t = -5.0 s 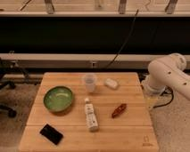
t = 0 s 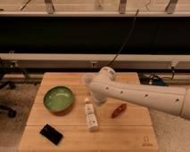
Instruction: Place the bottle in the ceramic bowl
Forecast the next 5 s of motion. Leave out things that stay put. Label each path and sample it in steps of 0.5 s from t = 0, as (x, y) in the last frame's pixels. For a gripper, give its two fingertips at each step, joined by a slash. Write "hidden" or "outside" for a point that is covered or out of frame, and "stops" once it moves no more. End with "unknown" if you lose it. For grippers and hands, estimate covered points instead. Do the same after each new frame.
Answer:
white plastic bottle: (91, 116) (91, 116) (91, 116) (91, 116) (89, 114) (87, 112) (86, 111) (84, 109) (83, 107) (81, 106) (80, 104)
robot's right gripper: (99, 116)/(91, 97) (98, 117)/(91, 98) (97, 118)/(91, 98) (95, 117)/(81, 102) (94, 116)/(77, 106) (96, 117)/(79, 107) (97, 118)/(83, 111) (93, 118)/(88, 115) (90, 113)/(86, 111) (89, 110)/(85, 108) (85, 105)/(81, 103)

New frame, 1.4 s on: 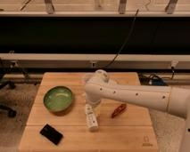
white plastic bottle: (91, 116) (89, 114) (88, 113) (86, 111) (85, 109) (83, 108) (82, 106) (80, 104) (76, 102) (72, 100) (68, 97)
robot's right gripper: (96, 117)/(82, 101) (94, 116)/(78, 105) (96, 116)/(79, 107) (98, 118)/(82, 110) (94, 118)/(87, 114) (90, 115)/(86, 113) (89, 111)/(85, 109) (87, 106)/(82, 104) (83, 103)/(79, 101) (79, 100)/(75, 99) (74, 97)/(70, 96)

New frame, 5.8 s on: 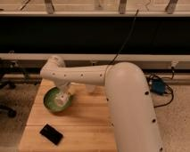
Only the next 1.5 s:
white plastic bottle: (63, 95) (64, 94) (61, 98) (60, 99)
robot's right gripper: (71, 95)/(66, 94) (76, 97)/(62, 92) (70, 99)/(55, 94) (70, 98)/(53, 93)

